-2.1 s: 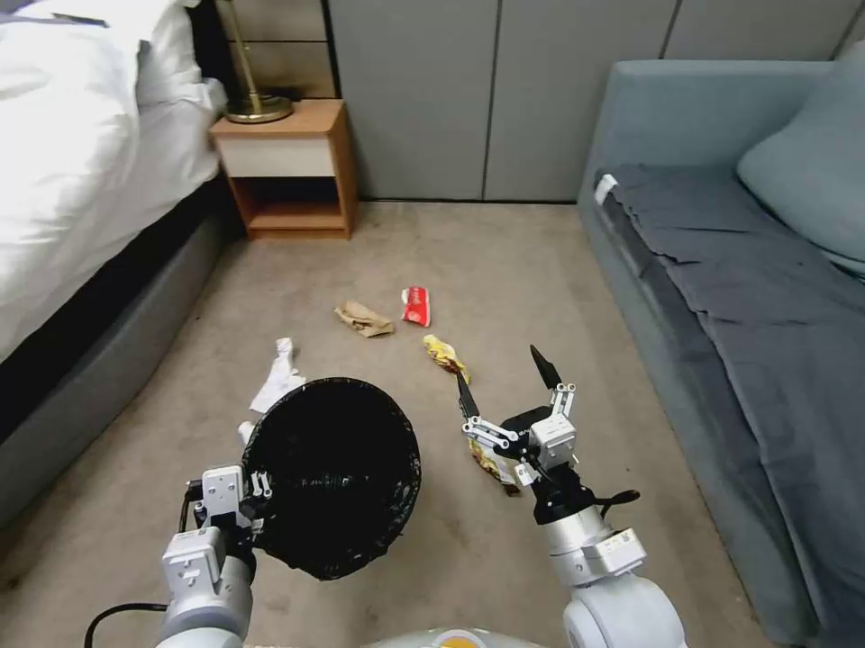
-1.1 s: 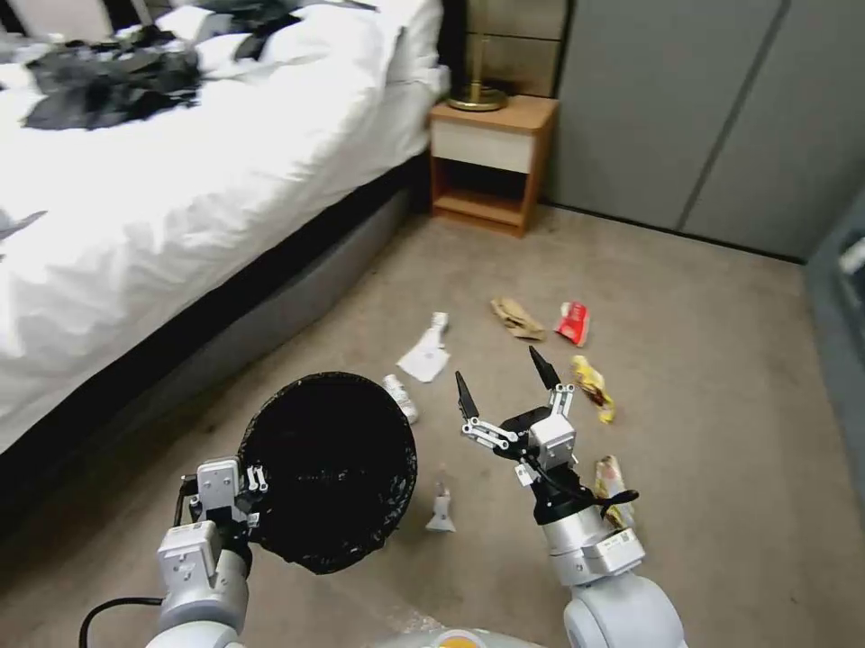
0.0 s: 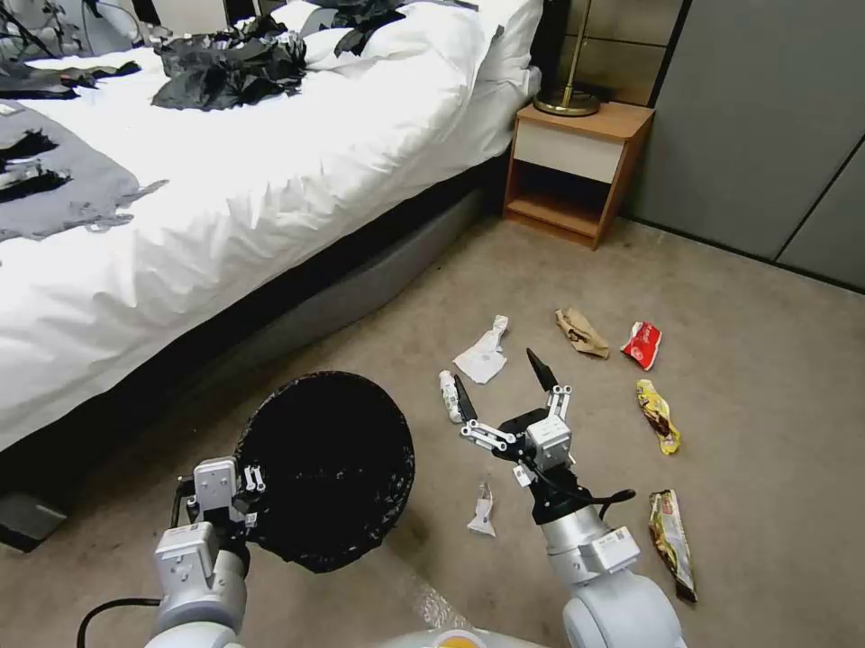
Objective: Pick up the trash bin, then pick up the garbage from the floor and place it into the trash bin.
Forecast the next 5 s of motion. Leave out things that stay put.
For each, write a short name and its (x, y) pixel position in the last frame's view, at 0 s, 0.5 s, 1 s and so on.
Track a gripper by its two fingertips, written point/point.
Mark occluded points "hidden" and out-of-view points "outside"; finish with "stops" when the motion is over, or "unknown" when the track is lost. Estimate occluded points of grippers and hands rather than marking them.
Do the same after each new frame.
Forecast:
black trash bin: (324, 471) (326, 476) (326, 478) (327, 480) (326, 482) (325, 481) (324, 479) (325, 479) (335, 489) (345, 493) (354, 496)
small white and clear wrapper: (482, 512) (482, 512) (482, 512) (482, 512) (482, 512) (482, 513) (494, 512) (502, 501) (476, 386) (403, 418) (362, 460)
robot's left gripper: (245, 444)/(246, 444) (245, 448)/(246, 448) (247, 449)/(247, 449) (248, 451)/(248, 451) (247, 454)/(247, 453) (244, 454)/(244, 454) (244, 452)/(244, 451) (245, 451)/(246, 451) (256, 459)/(257, 459) (270, 463)/(271, 463) (277, 461)/(277, 461)
robot's right gripper: (527, 354)/(458, 379) (515, 393)/(459, 405) (505, 456)/(457, 464) (508, 492)/(463, 502) (508, 486)/(465, 496) (498, 480)/(469, 487) (495, 492)/(488, 493) (490, 482)/(490, 482) (476, 356)/(476, 357) (372, 373)/(372, 373) (339, 441)/(339, 442)

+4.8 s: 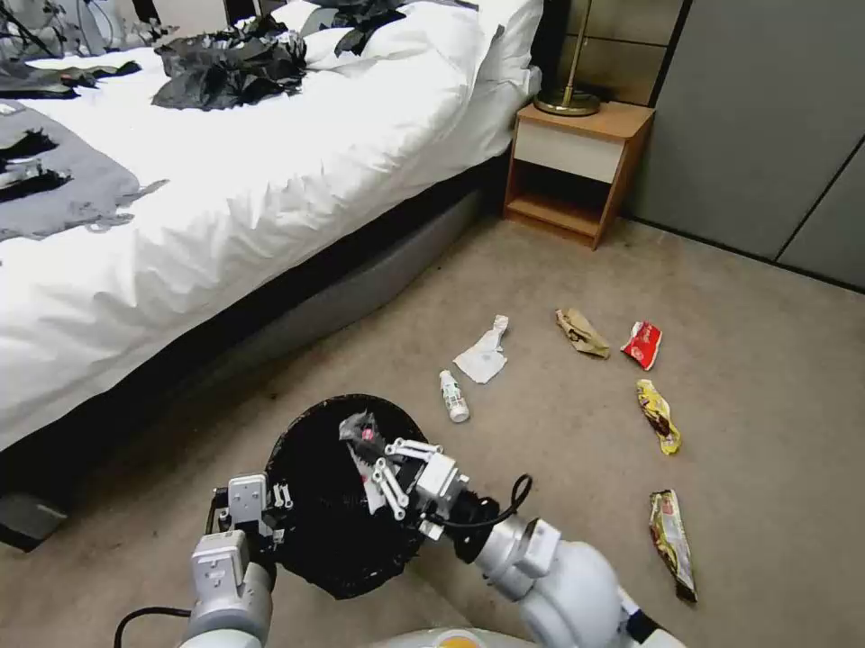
small white and clear wrapper: (365, 456) (358, 466) (343, 478) (345, 488) (346, 498) stops
robot's right gripper: (344, 429)/(344, 429) (340, 442)/(339, 443) (353, 434)/(326, 467) (371, 422)/(323, 486) (416, 349)/(353, 411) (550, 361)/(473, 387) (555, 388)/(479, 409) (646, 370)/(574, 376) (677, 426)/(617, 428) (683, 476)/(629, 480) (697, 506)/(644, 509)

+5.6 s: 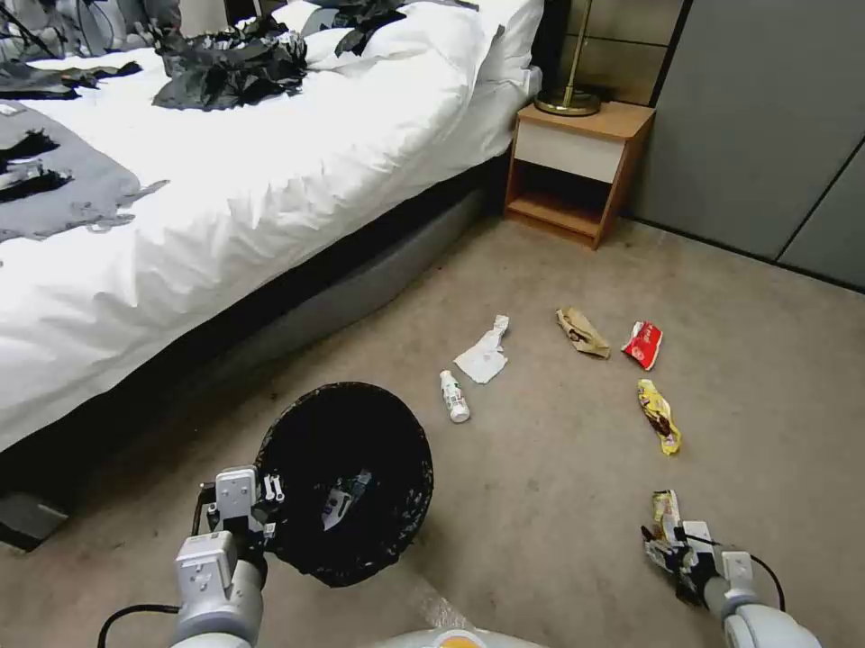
black trash bin: (345, 483) (346, 483) (346, 482) (347, 482) (360, 490) (379, 500) (400, 505) (403, 504) (400, 501) (387, 502) (380, 489)
small white and clear wrapper: (345, 499) (346, 499) (346, 498) (349, 497) (358, 505) (378, 516) (397, 522) (401, 520) (401, 516) (385, 518) (380, 503)
silver and gold snack wrapper: (672, 543) (669, 541) (679, 536) (668, 473) (554, 396) (420, 429) (378, 462) (375, 482) (376, 500) (367, 507) (363, 493)
robot's left gripper: (265, 452)/(266, 452) (265, 453)/(265, 453) (265, 451)/(266, 451) (270, 450)/(270, 450) (281, 455)/(282, 454) (308, 464)/(308, 464) (323, 465)/(323, 465) (328, 464)/(329, 464) (326, 461)/(326, 461) (310, 465)/(311, 465) (304, 452)/(305, 452)
robot's right gripper: (687, 527)/(643, 527) (674, 541)/(653, 540) (667, 529)/(666, 529) (655, 473)/(654, 473) (538, 367)/(538, 367) (397, 442)/(397, 442) (363, 475)/(363, 475) (372, 473)/(356, 497) (392, 456)/(353, 516) (467, 360)/(401, 413) (591, 381)/(517, 393)

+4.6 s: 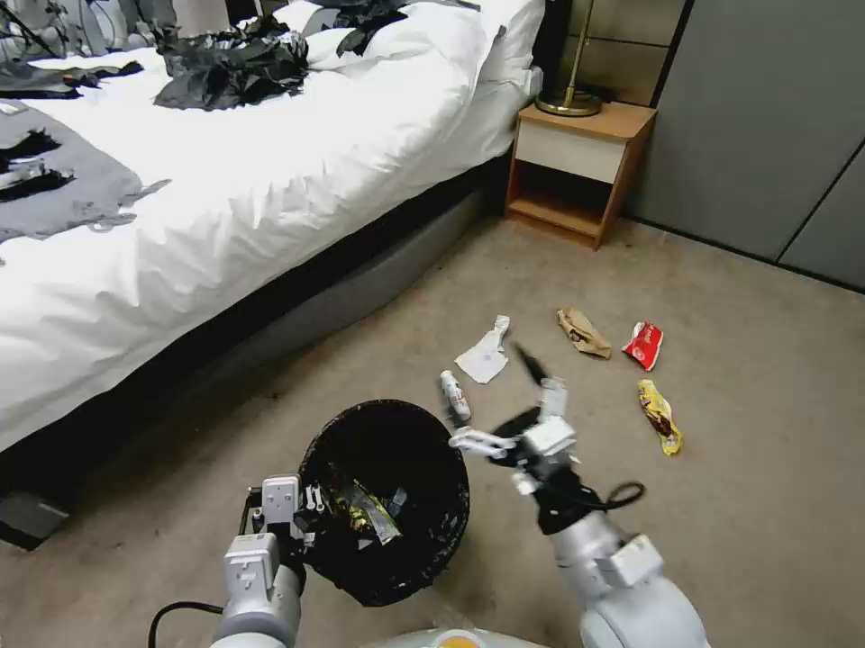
black trash bin: (384, 502) (380, 489) (379, 487) stops
small white and clear wrapper: (381, 518) (380, 502) (379, 501) stops
silver and gold snack wrapper: (365, 508) (363, 492) (362, 491) (361, 490) (360, 488) stops
yellow snack wrapper: (658, 416) (658, 415) (638, 406) (593, 389) (552, 378) (511, 366) (514, 385) (523, 441) (525, 451) (527, 461) (527, 463)
robot's left gripper: (308, 464)/(309, 464) (303, 451)/(304, 451) stops
robot's right gripper: (508, 347)/(437, 386) (594, 386)/(521, 397) (621, 386)/(545, 395) (623, 381)/(547, 389) (622, 382)/(547, 391) (620, 383)/(545, 393) (621, 381)/(546, 392) (624, 378)/(548, 389) (623, 370)/(546, 383) (616, 351)/(547, 361) (548, 407)/(500, 428)

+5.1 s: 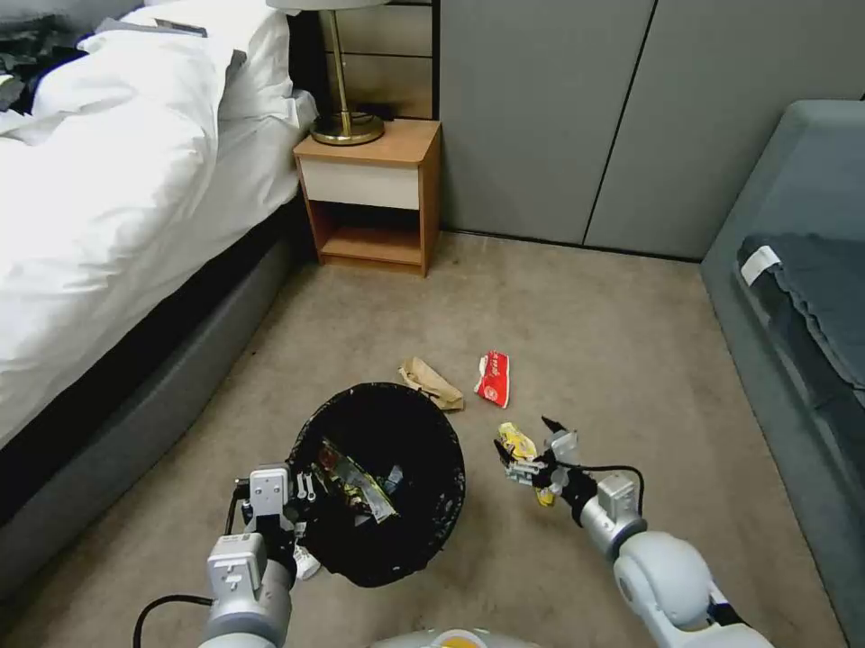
black trash bin: (376, 483) (376, 485) (376, 486) (374, 487) (374, 486) (378, 486) (384, 488) (389, 490) stops
small white and clear wrapper: (377, 495) (377, 497) (376, 498) (376, 499) (376, 498) (379, 498) (385, 499) (391, 501) stops
silver and gold snack wrapper: (357, 485) (357, 486) (355, 487) (355, 487) (355, 486) (358, 486) (363, 488) (368, 490) stops
yellow snack wrapper: (527, 463) (527, 463) (527, 463) (530, 461) (533, 454) (501, 451) (446, 452) (391, 452) (376, 464) (372, 478) (367, 493)
robot's left gripper: (300, 448)/(301, 448) (300, 448)/(300, 448) (299, 450)/(299, 450) (298, 451)/(299, 451) (297, 450)/(298, 450) (298, 448)/(299, 448) (307, 452)/(307, 452) (313, 451)/(314, 451) stops
robot's right gripper: (543, 419)/(497, 441) (552, 443)/(512, 463) (555, 433)/(517, 449) (548, 463)/(526, 472) (542, 468)/(540, 469) (533, 433)/(533, 433) (489, 360)/(489, 360) (397, 460)/(397, 461) (390, 468)/(386, 474) (407, 453)/(378, 491) (422, 445)/(378, 507)

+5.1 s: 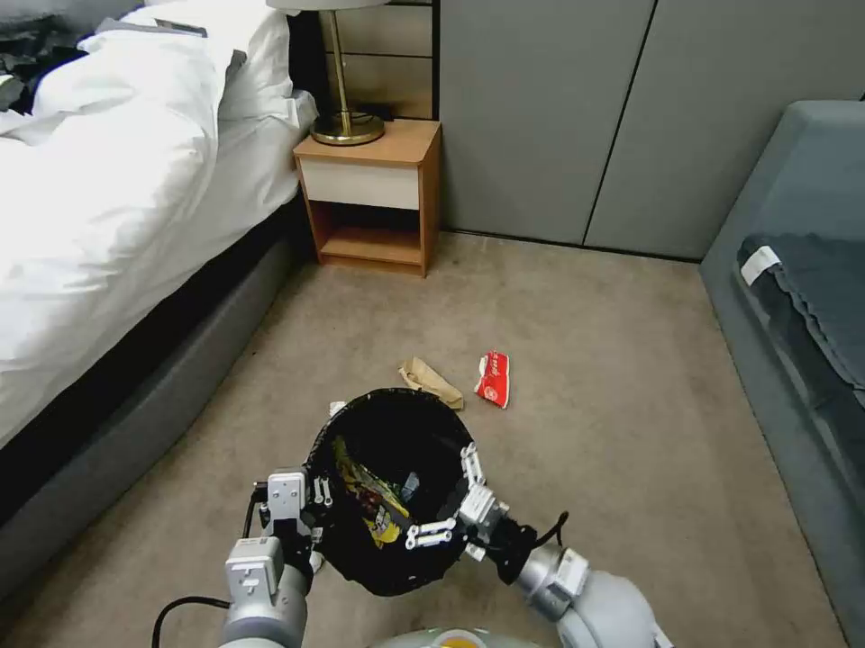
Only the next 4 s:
black trash bin: (392, 491) (384, 494) (376, 486) (380, 487) (380, 486) (380, 485) (376, 482) (368, 479) (366, 481)
small white and clear wrapper: (395, 502) (384, 505) (377, 498) (381, 499) (381, 498) (381, 495) (378, 494) (371, 492) (368, 494)
silver and gold snack wrapper: (373, 493) (359, 494) (353, 486) (357, 487) (357, 486) (357, 483) (354, 481) (347, 480) (344, 482)
yellow snack wrapper: (366, 495) (361, 499) (354, 491) (358, 493) (358, 491) (358, 489) (355, 487) (348, 485) (345, 488)
robot's left gripper: (317, 452)/(317, 452) (309, 456)/(310, 456) (300, 450)/(301, 450) (304, 451)/(305, 451) (303, 451)/(304, 451) (303, 449)/(304, 449) (301, 447)/(301, 446) (290, 444)/(290, 444) (287, 449)/(288, 449)
robot's right gripper: (427, 432)/(380, 495) (553, 342)/(481, 379) (586, 375)/(519, 394) (586, 373)/(520, 393) (585, 372)/(518, 393) (578, 369)/(512, 393) (574, 339)/(510, 359) (514, 384)/(464, 399) (513, 409)/(471, 421)

